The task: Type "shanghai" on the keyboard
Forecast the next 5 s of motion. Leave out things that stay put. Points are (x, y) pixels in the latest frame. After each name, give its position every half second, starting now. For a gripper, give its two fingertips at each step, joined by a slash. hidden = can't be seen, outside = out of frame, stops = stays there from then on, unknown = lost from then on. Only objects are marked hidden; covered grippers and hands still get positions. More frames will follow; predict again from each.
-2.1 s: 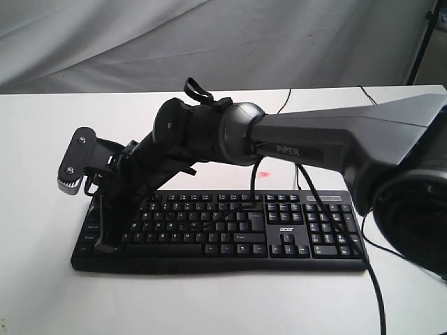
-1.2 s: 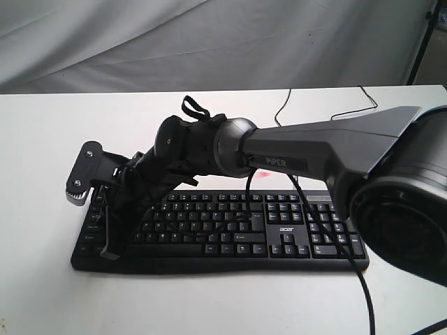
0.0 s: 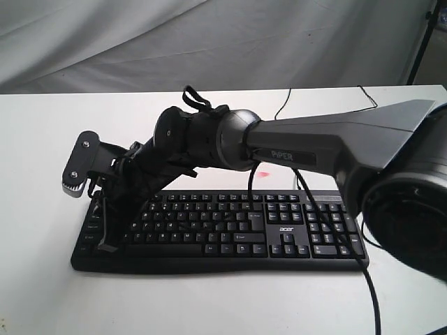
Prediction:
robot's right gripper: (100, 215)/(100, 215) (106, 215)/(106, 215) (148, 214)/(148, 214) (172, 210)/(172, 210) (181, 204)/(181, 204) (177, 198)/(177, 198) (183, 210)/(183, 210) (185, 211)/(185, 211) (186, 213)/(186, 213) (186, 214)/(186, 214) (186, 210)/(186, 210)

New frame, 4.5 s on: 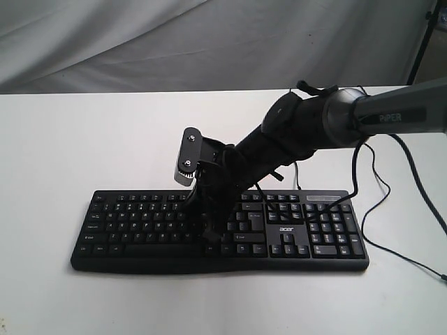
robot's right gripper: (186, 214)/(186, 214) (186, 211)/(186, 211) (185, 209)/(185, 209) (179, 190)/(179, 190) (170, 118)/(170, 118) outside outside outside outside outside outside

